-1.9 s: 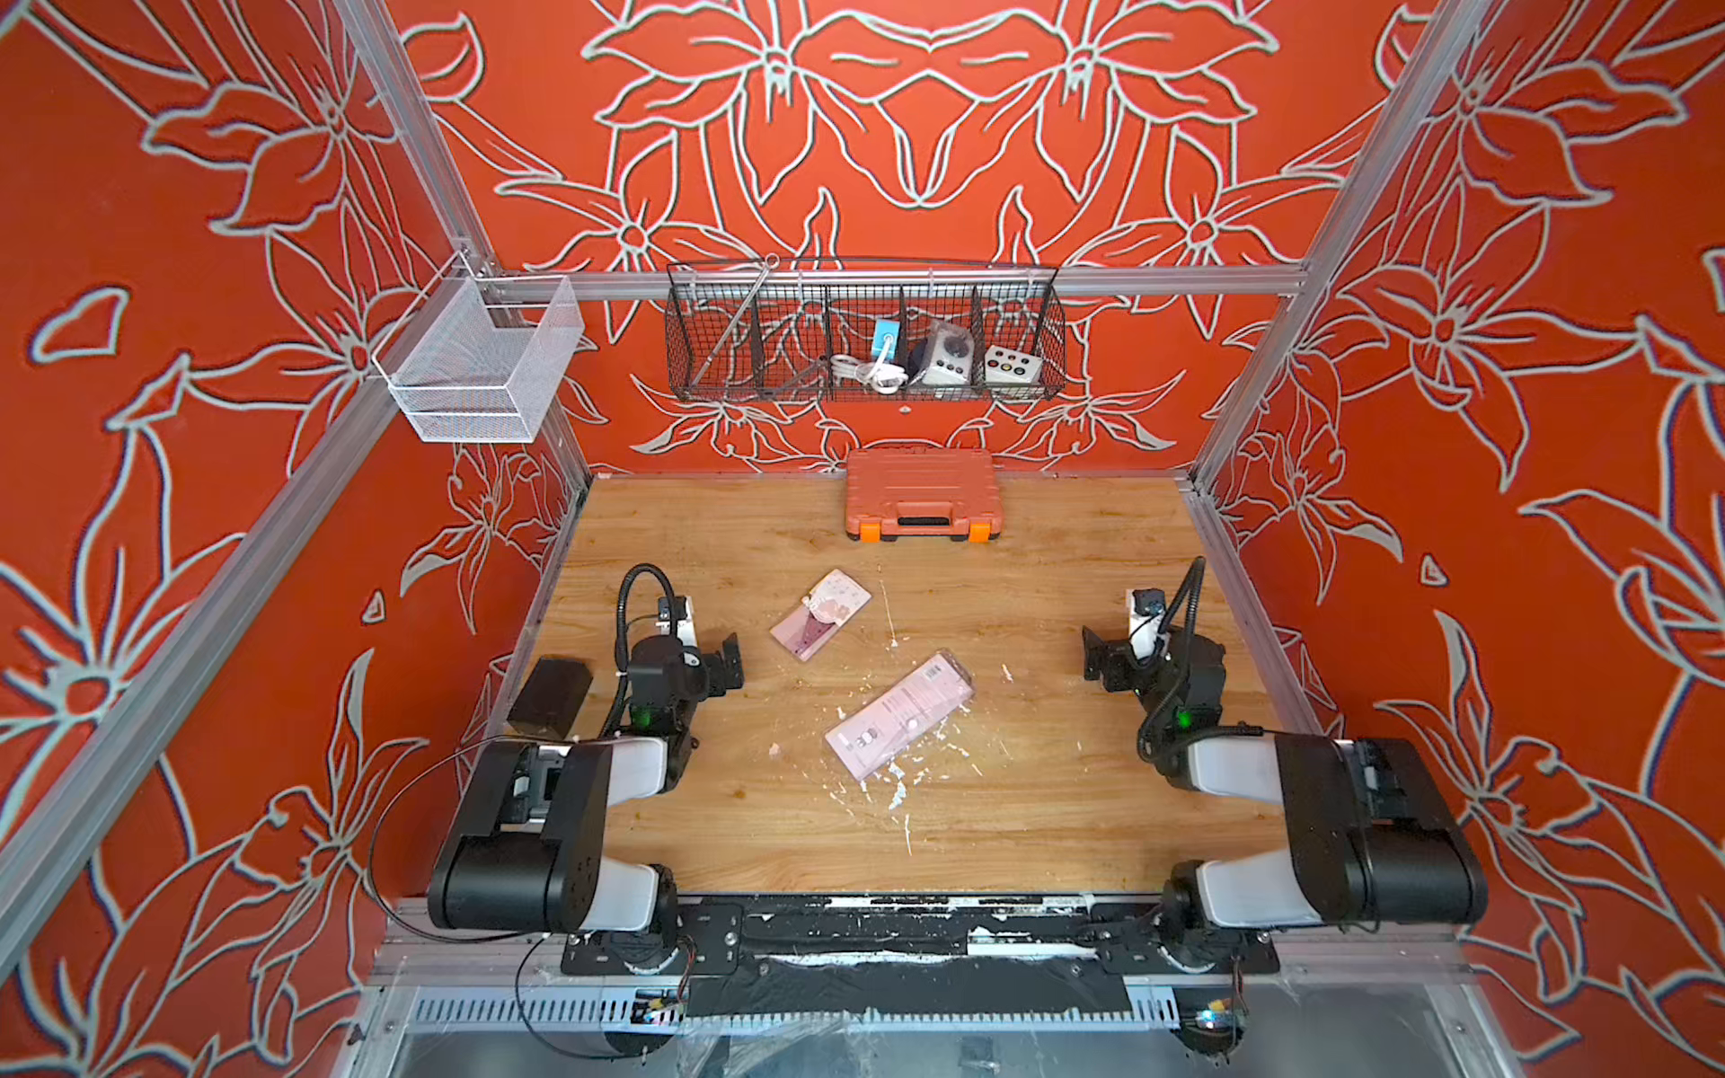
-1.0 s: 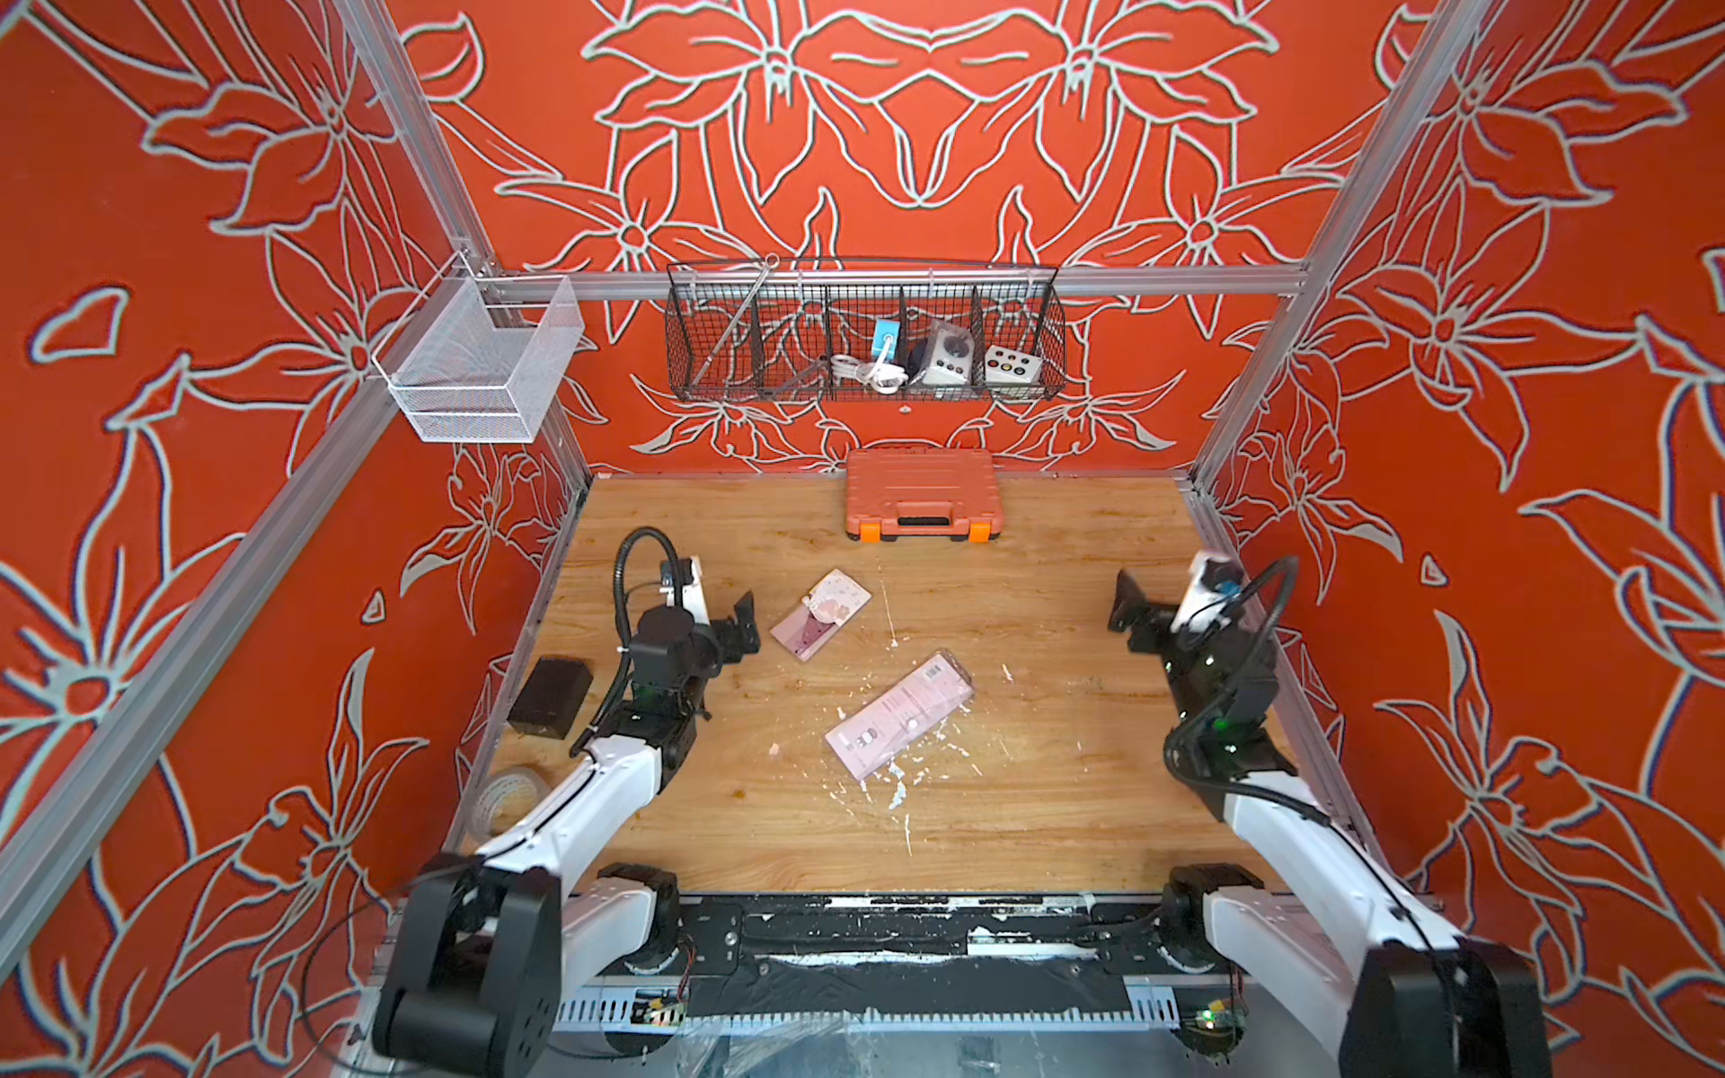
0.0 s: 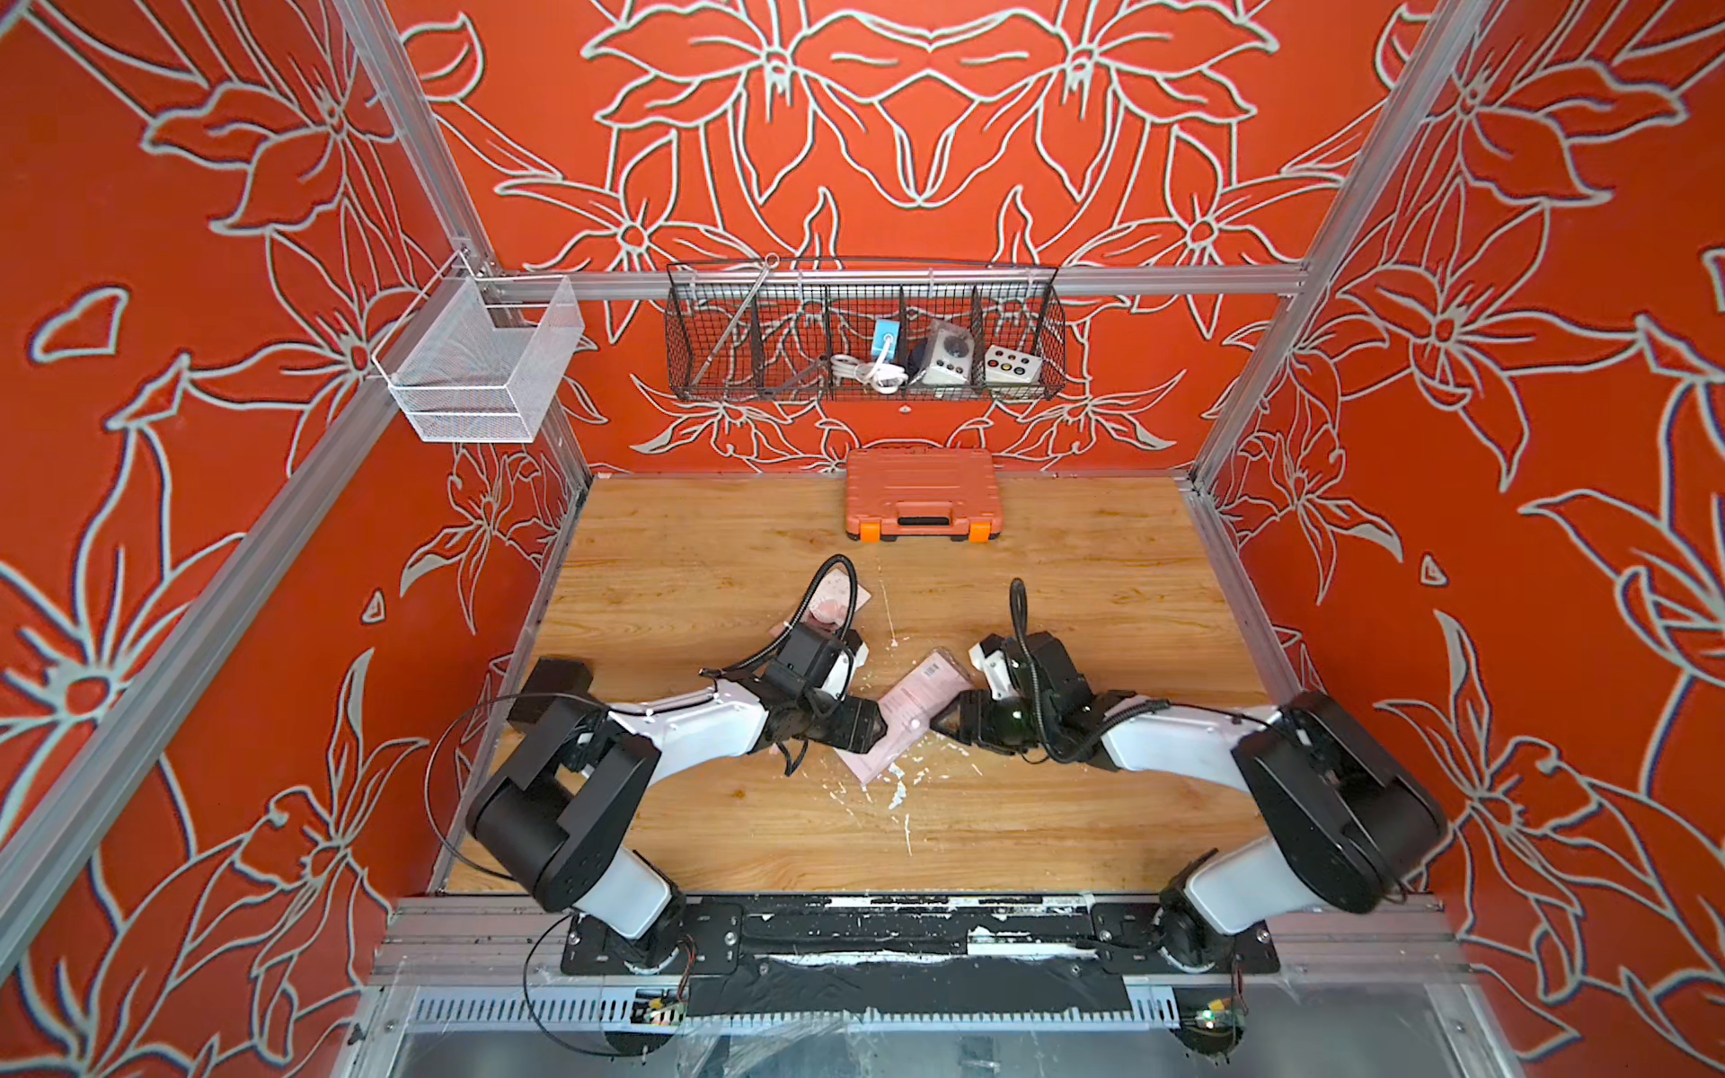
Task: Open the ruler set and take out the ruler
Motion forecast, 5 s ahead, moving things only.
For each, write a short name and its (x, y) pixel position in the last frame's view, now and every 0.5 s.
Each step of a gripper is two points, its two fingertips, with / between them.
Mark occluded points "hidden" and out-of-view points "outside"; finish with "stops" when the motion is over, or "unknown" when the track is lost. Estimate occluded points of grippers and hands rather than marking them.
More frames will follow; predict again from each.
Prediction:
left gripper: (884, 720)/(871, 747) (895, 730)/(881, 757) (888, 712)/(877, 739) (889, 711)/(878, 738) (892, 711)/(879, 738) (898, 711)/(884, 736) (902, 710)/(889, 731) (898, 703)/(889, 720) (913, 697)/(906, 708) stops
right gripper: (949, 701)/(933, 728) (919, 663)/(914, 676) (910, 688)/(923, 726) (904, 693)/(920, 736) (927, 675)/(939, 718) (923, 676)/(935, 720) (919, 682)/(929, 721) (946, 685)/(941, 701) (942, 683)/(937, 696) stops

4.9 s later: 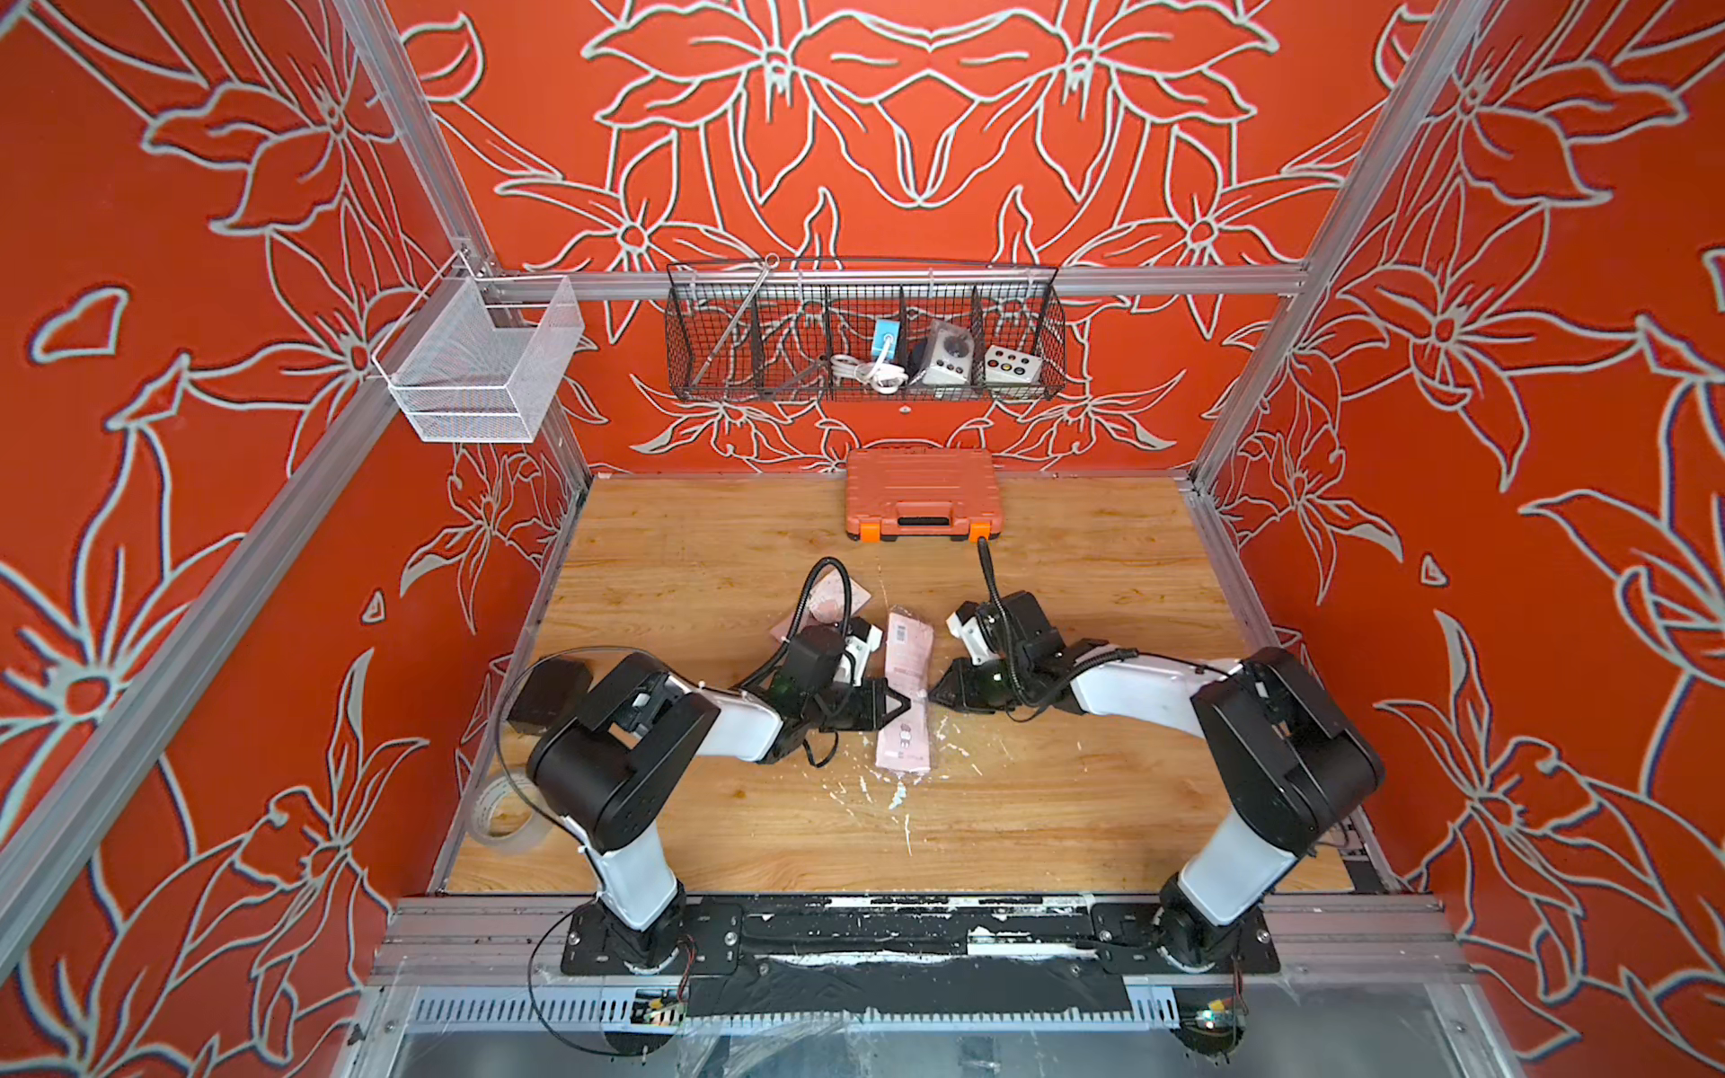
pink ruler set pouch: (906, 693) (884, 685) (873, 682) (866, 683) (859, 685) (861, 679) (867, 670) (874, 665) (880, 663) stops
left gripper: (911, 701)/(906, 709) (892, 693)/(886, 703) (881, 692)/(875, 702) (874, 693)/(868, 705) (867, 693)/(862, 706) (869, 687)/(863, 701) (875, 680)/(869, 692) stops
right gripper: (933, 690)/(927, 698) (917, 676)/(927, 696) (892, 676)/(905, 699) (879, 673)/(885, 702) (875, 670)/(878, 705) (907, 671)/(912, 711) (910, 679)/(936, 716) (899, 677)/(917, 697) (900, 671)/(908, 682) (908, 668)/(916, 679) (918, 672)/(926, 684)

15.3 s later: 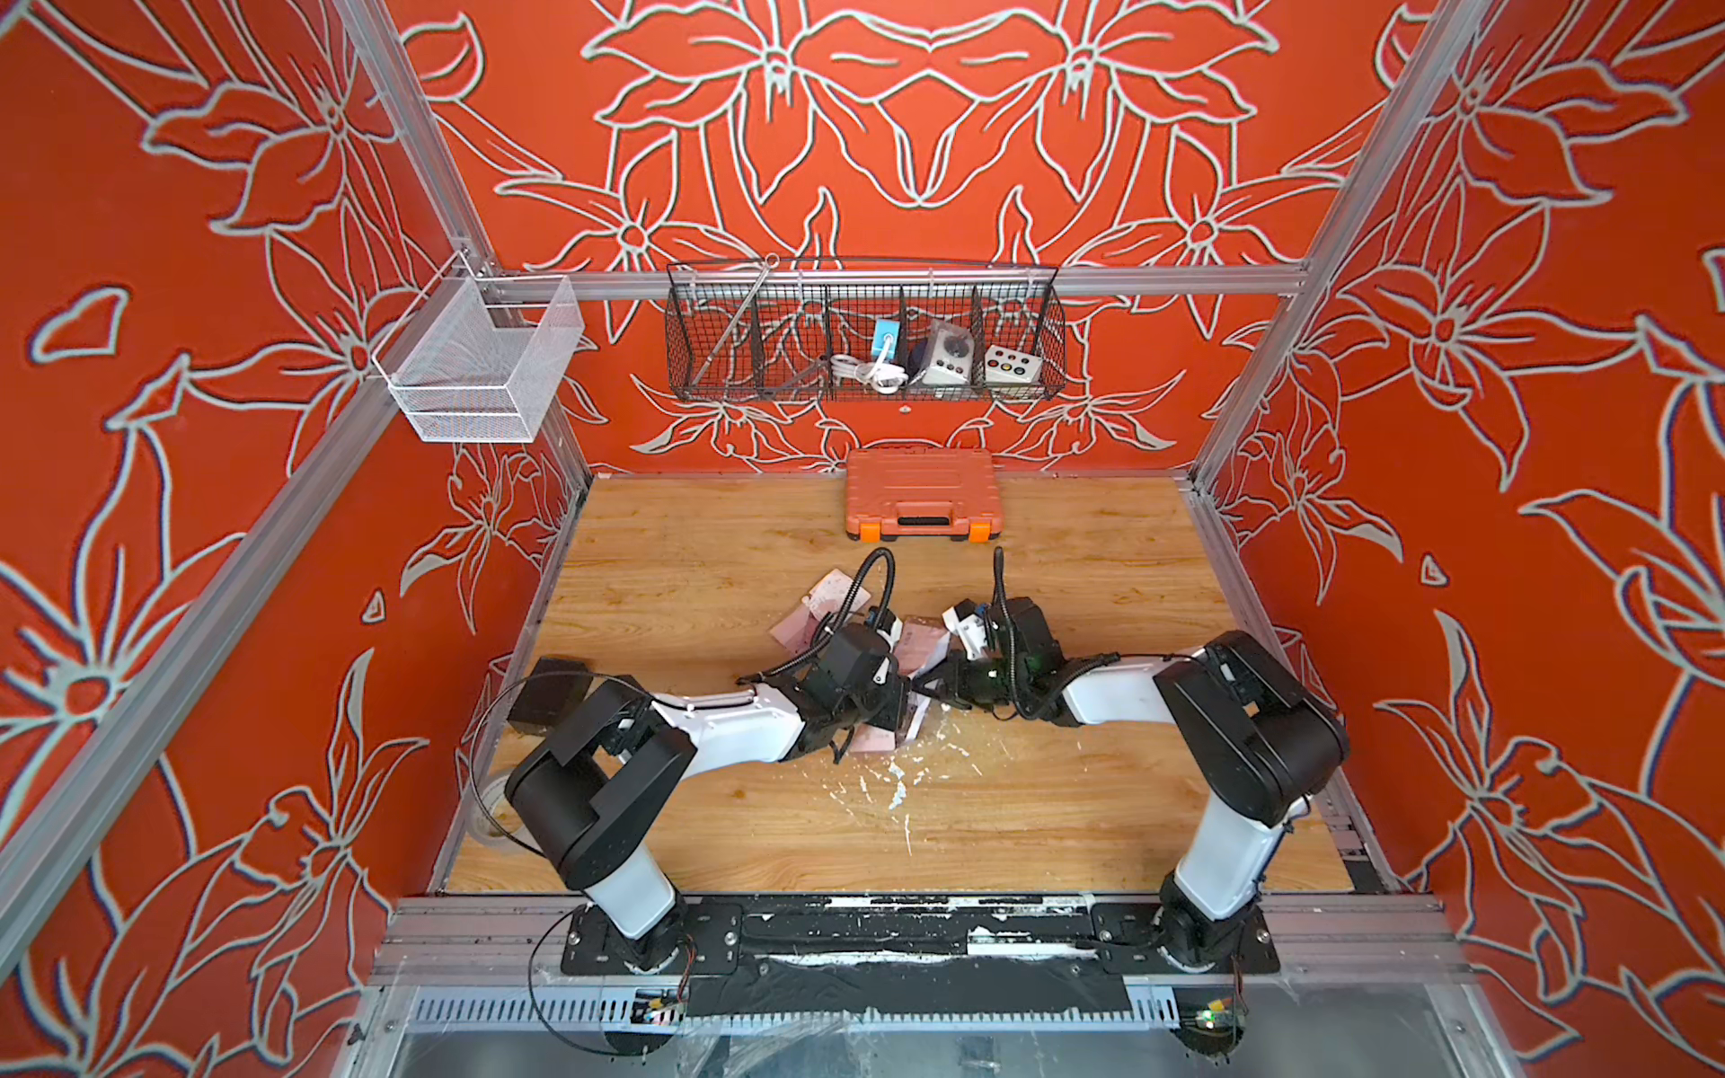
translucent brownish protractor: hidden (927, 687) (927, 694) (927, 693) (927, 691) (927, 692) (936, 690) (979, 663) (1022, 636) (1047, 620) (1044, 621)
right gripper: (911, 679)/(916, 690) (929, 681)/(932, 688) (937, 686)/(940, 692) (937, 683)/(940, 689) (936, 678)/(938, 684) (935, 680)/(938, 685) (945, 679)/(947, 685) (993, 652)/(996, 658) (1041, 625)/(1044, 631) (1052, 620)/(1055, 626) (1008, 647)/(1010, 655)

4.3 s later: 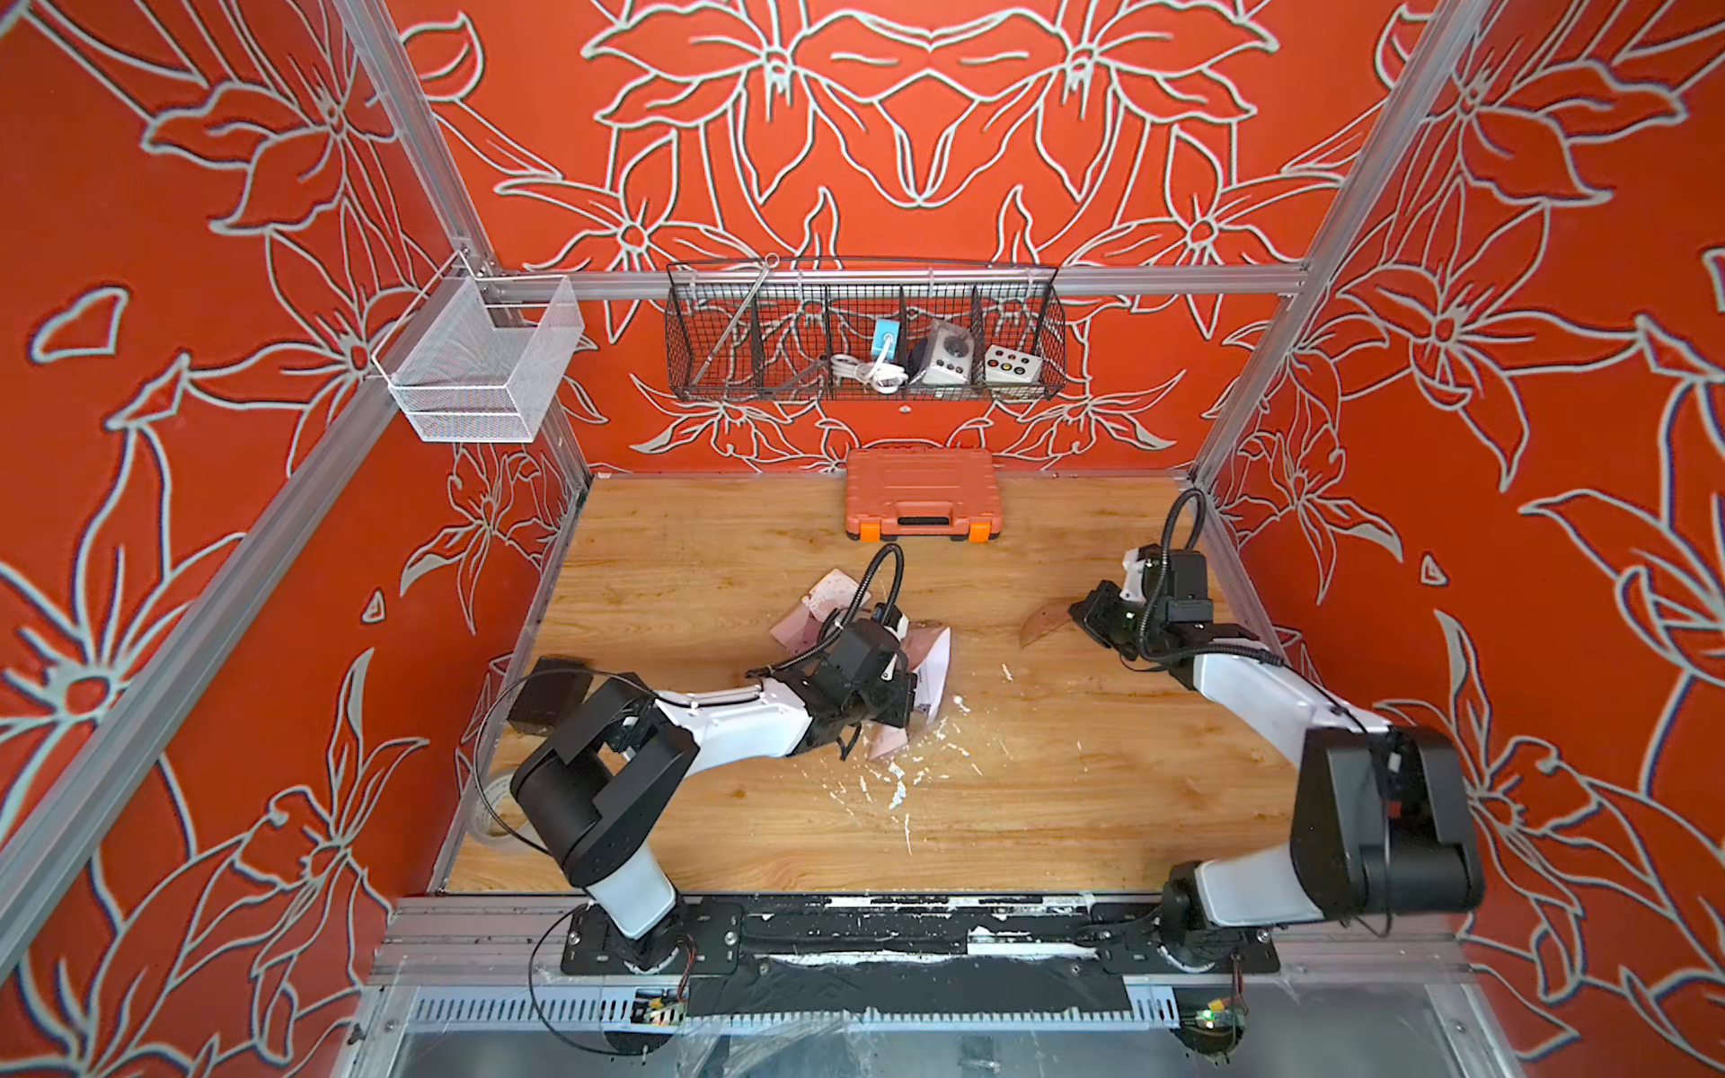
clear plastic ruler: hidden hidden hidden hidden hidden hidden hidden (930, 686) (936, 682) (941, 679) (984, 663)
right gripper: (1070, 609)/(1073, 614) (1025, 636)/(1028, 643) (981, 663)/(984, 673) (945, 683)/(949, 693) (926, 687)/(932, 696) (935, 674)/(932, 689) (929, 680)/(930, 687) (928, 682)/(930, 687) (938, 682)/(940, 687) (943, 679)/(946, 685) (987, 668)/(989, 674)

